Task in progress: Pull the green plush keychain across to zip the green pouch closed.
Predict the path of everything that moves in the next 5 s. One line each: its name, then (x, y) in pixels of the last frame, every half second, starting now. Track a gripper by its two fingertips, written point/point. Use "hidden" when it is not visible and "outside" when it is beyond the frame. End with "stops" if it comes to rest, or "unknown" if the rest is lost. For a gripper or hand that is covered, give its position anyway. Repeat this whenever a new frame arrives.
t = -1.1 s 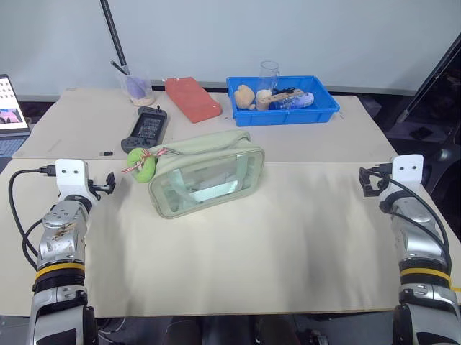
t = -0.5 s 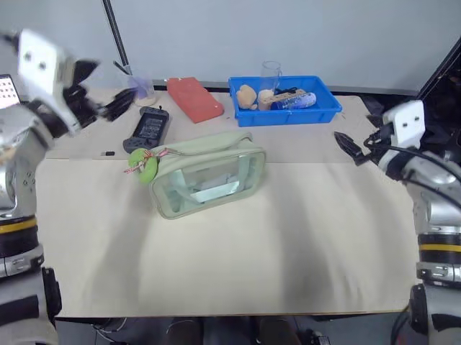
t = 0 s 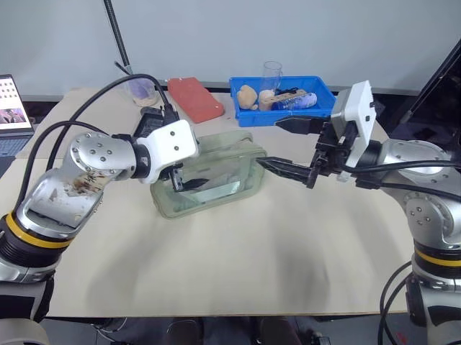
green pouch with clear window: (207, 175) (224, 175) (230, 178) (230, 179) (228, 179) (227, 178) stops
green plush keychain: hidden (171, 147) hidden hidden hidden hidden (169, 152) (188, 146) (205, 143) stops
left gripper: (193, 146)/(210, 180) (208, 160)/(213, 172) (227, 152)/(226, 176) (231, 144)/(232, 183) (217, 144)/(221, 181) (192, 148)/(195, 168) (166, 153)/(168, 156) (186, 140)/(187, 144) (191, 117)/(204, 135) (185, 120)/(200, 140) (184, 149)/(191, 159)
right gripper: (274, 123)/(256, 160) (280, 125)/(259, 162) (290, 138)/(271, 174) (288, 161)/(278, 180) (283, 173)/(280, 177) (281, 172)/(278, 175) (279, 171)/(277, 174) (278, 169)/(276, 172) (277, 167)/(275, 170) (279, 165)/(276, 171) (281, 163)/(277, 174)

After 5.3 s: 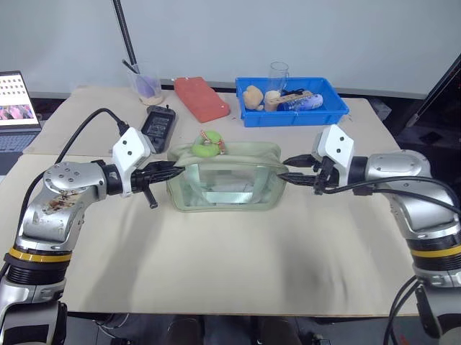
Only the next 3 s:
green plush keychain: (207, 144) (208, 146) (209, 143) (270, 137) hidden hidden (279, 193)
left gripper: (184, 167)/(185, 170) (184, 166)/(185, 169) (185, 167)/(187, 170) (184, 165)/(185, 168) (184, 162)/(188, 167) (165, 148)/(178, 165) (135, 129)/(154, 153)
right gripper: (282, 162)/(277, 175) (241, 143)/(234, 165) (209, 139)/(205, 152) (271, 134)/(269, 137) (297, 166)/(295, 169) (308, 165)/(299, 181) (321, 127)/(305, 160)

